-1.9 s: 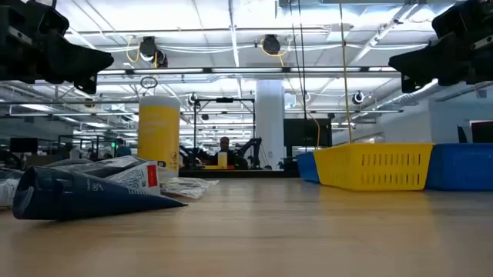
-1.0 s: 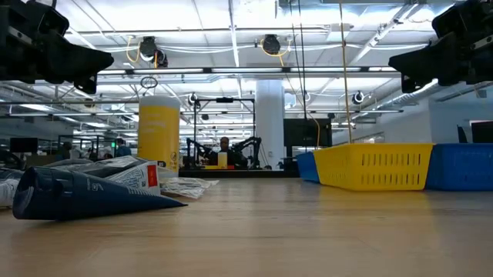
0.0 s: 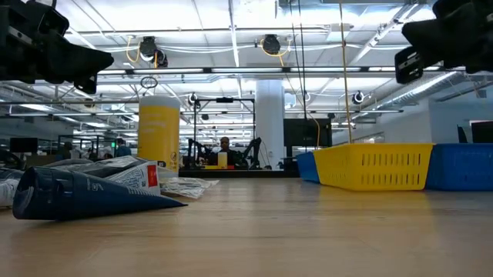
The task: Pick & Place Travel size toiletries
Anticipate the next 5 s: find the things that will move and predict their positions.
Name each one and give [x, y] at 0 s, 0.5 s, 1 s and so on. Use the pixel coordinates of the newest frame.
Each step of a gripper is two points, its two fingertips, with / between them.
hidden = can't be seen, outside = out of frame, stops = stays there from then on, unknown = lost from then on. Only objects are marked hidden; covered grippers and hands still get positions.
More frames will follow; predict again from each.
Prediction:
gray toiletry tube: [108, 166] [108, 166] [108, 166] [108, 166] [118, 165] [170, 159] [231, 147] [262, 136] [267, 135] [272, 137] [307, 120]
round pad in clear wrapper: [177, 187] [177, 187] [177, 187] [177, 187] [180, 187] [192, 188] [197, 188] stops
robot's left gripper: [112, 59]/[110, 57] [112, 48]/[110, 46] [124, 28]/[122, 26] [131, 110]/[125, 104] [107, 173]/[106, 173] [166, 180]/[166, 181] [260, 141]/[263, 139] [280, 131]/[285, 129] [281, 129]/[287, 126] [247, 115]/[252, 113] [212, 145]/[226, 140]
robot's right gripper: [406, 45]/[406, 45] [354, 82]/[354, 82] [296, 88]/[296, 88] [290, 88]/[290, 88] [290, 88]/[290, 88] [293, 82]/[293, 82] [283, 109]/[282, 111] [286, 114]/[282, 116] [288, 120]/[285, 121] [293, 128]/[290, 128] [323, 94]/[327, 92]

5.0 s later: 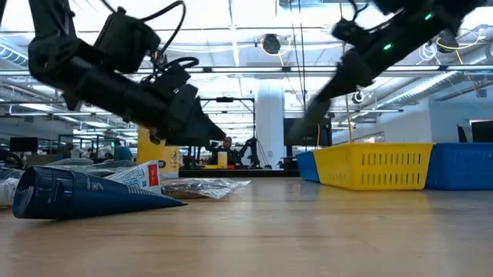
gray toiletry bottle: [70, 165] [70, 165] [70, 165] [70, 165] [70, 165] [70, 165] [70, 165] [114, 139] [207, 87] [258, 69] [273, 69]
robot's left gripper: [212, 145]/[226, 140] [212, 158]/[226, 156] [212, 157]/[226, 155] [211, 160]/[227, 155] [190, 124]/[198, 121] [67, 133]/[75, 137] [58, 179]/[68, 184] [133, 157]/[138, 154] [220, 80]/[223, 70] [275, 71]/[281, 60] [287, 66]/[294, 52]
robot's right gripper: [323, 94]/[327, 92] [379, 110]/[388, 108] [371, 134]/[380, 132] [353, 122]/[363, 120] [306, 105]/[309, 108] [299, 115]/[300, 116] [297, 106]/[299, 108] [297, 106]/[299, 108] [282, 93]/[285, 97] [263, 86]/[272, 91] [264, 81]/[271, 85]

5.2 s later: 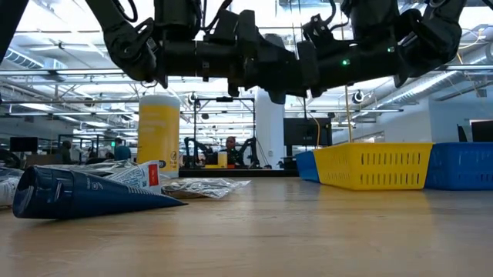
gray toiletry bottle: [275, 69] [298, 94] [356, 116] [370, 139] hidden hidden hidden hidden hidden hidden hidden
round pad in clear wrapper: [197, 188] [197, 188] [197, 188] [197, 188] [197, 188] [197, 188] [197, 188] [197, 188] [197, 188] [201, 189] [208, 188]
robot's left gripper: [287, 67]/[295, 52] [243, 92]/[255, 82] [192, 152]/[211, 147] [190, 157]/[208, 155] [188, 162]/[206, 160] [188, 162]/[205, 160] [188, 162]/[206, 160] [208, 154]/[216, 149] [200, 189]/[197, 180] [200, 180]/[198, 178] [208, 173]/[207, 172]
robot's right gripper: [266, 88]/[271, 90] [295, 113]/[302, 113] [362, 128]/[372, 129] [378, 151]/[390, 151] [383, 153]/[397, 152] [382, 154]/[396, 154] [344, 110]/[354, 115] [294, 96]/[295, 100] [292, 115]/[292, 117] stops

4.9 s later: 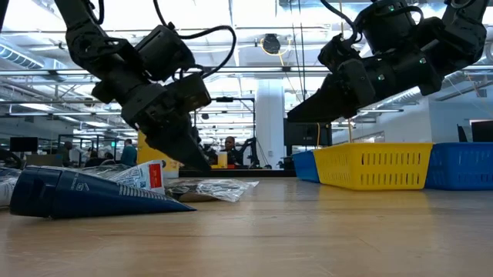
round pad in clear wrapper: [206, 190] [217, 181] [228, 171] [242, 149] [253, 134] [256, 129] [320, 97] [415, 105] [421, 131] [421, 145] hidden
robot's left gripper: [208, 173]/[208, 173] [203, 192]/[193, 186] [213, 187]/[213, 187] [236, 124]/[236, 124] [245, 103]/[245, 102] [246, 101]/[246, 100] [226, 99]/[228, 97] [229, 99]/[232, 98] stops
robot's right gripper: [292, 113]/[292, 117] [292, 113]/[292, 117] [292, 113]/[292, 117] [275, 105]/[277, 111] [268, 107]/[270, 116] [262, 116]/[263, 117] [327, 81]/[326, 82] [414, 90]/[413, 91] [418, 120]/[417, 119] [427, 132]/[423, 130] [488, 128]/[475, 130]

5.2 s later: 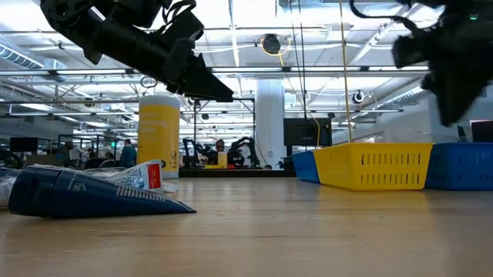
round pad in clear wrapper: [94, 175] [94, 175] [94, 175] [94, 175] [94, 175] [94, 175] [94, 175] [94, 175] [102, 172] [154, 141] [200, 103]
small white tube: [159, 185] [159, 185] [159, 185] [159, 185] [159, 185] [159, 185] [159, 185] [159, 185] [165, 185] [191, 184] [193, 184]
robot's left gripper: [230, 97]/[233, 95] [230, 98]/[232, 96] [230, 98]/[232, 97] [229, 98]/[232, 97] [229, 99]/[232, 97] [225, 107]/[227, 106] [121, 134]/[122, 135] [96, 181]/[93, 180] [93, 188]/[91, 187] [175, 117]/[175, 117] [202, 78]/[202, 78]
robot's right gripper: [449, 113]/[443, 118] [440, 131]/[440, 131] [458, 130]/[458, 130] [459, 157]/[459, 157] [418, 151]/[418, 151] [340, 86]/[340, 86] [315, 88]/[313, 89] [311, 92]/[308, 94] [311, 93]/[308, 94] [301, 86]/[298, 88] [262, 83]/[263, 93]

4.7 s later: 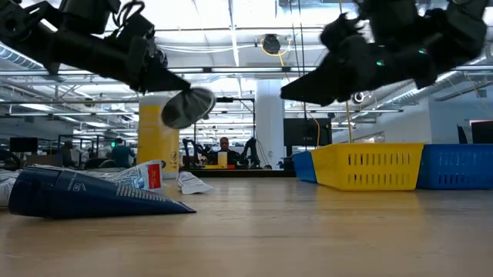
round pad in clear wrapper: [189, 108] [208, 99] [216, 102] [271, 107] [321, 119] [371, 131] [411, 141] hidden hidden hidden hidden
robot's left gripper: [192, 86]/[192, 86] [208, 77]/[208, 77] [216, 81]/[216, 81] [215, 80]/[215, 78] [213, 92]/[213, 90] stops
robot's right gripper: [285, 91]/[284, 94] [244, 85]/[247, 96] [226, 90]/[228, 95] [279, 94]/[278, 94] [407, 82]/[406, 82] [411, 111]/[409, 111] [411, 129]/[407, 127] [426, 132]/[415, 126] [466, 129]/[455, 128] [417, 142]/[417, 142] [414, 151]/[414, 151]

